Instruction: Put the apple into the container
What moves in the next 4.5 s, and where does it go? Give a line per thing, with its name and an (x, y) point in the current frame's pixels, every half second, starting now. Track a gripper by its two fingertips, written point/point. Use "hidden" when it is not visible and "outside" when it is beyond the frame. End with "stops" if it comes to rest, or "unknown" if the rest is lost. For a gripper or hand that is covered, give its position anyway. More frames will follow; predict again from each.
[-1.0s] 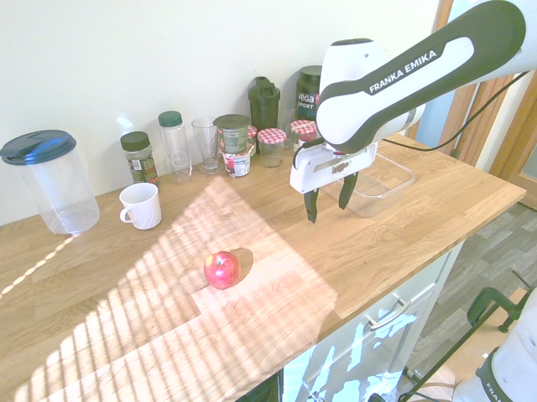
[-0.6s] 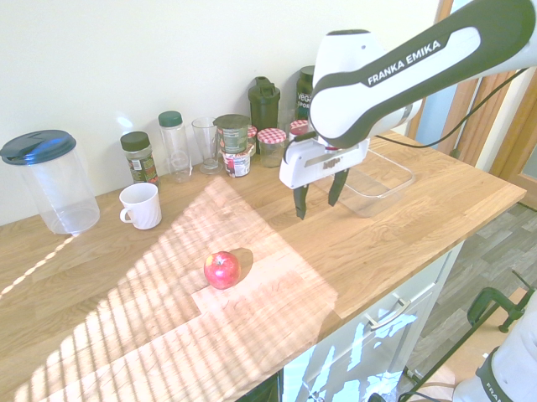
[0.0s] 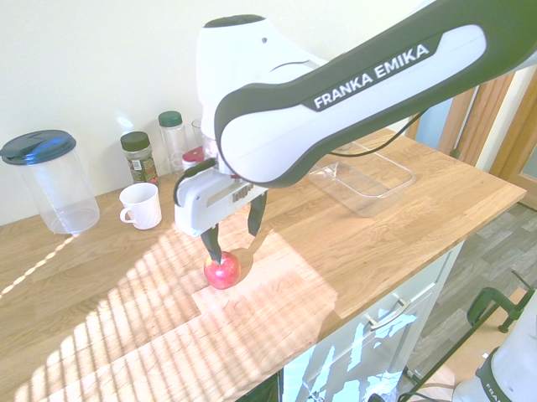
red apple: (222, 270) (222, 270) (222, 270) (220, 269) (219, 213) (305, 140) (361, 157) (372, 176) (365, 179) (361, 174)
robot gripper: (218, 263)/(253, 235) (213, 290)/(243, 257) (209, 295)/(240, 265) (210, 291)/(237, 265) (207, 232)/(239, 214) (289, 152)/(321, 146) (348, 168)/(376, 163) (359, 186)/(386, 181) (352, 189)/(377, 185) (348, 184)/(373, 180)

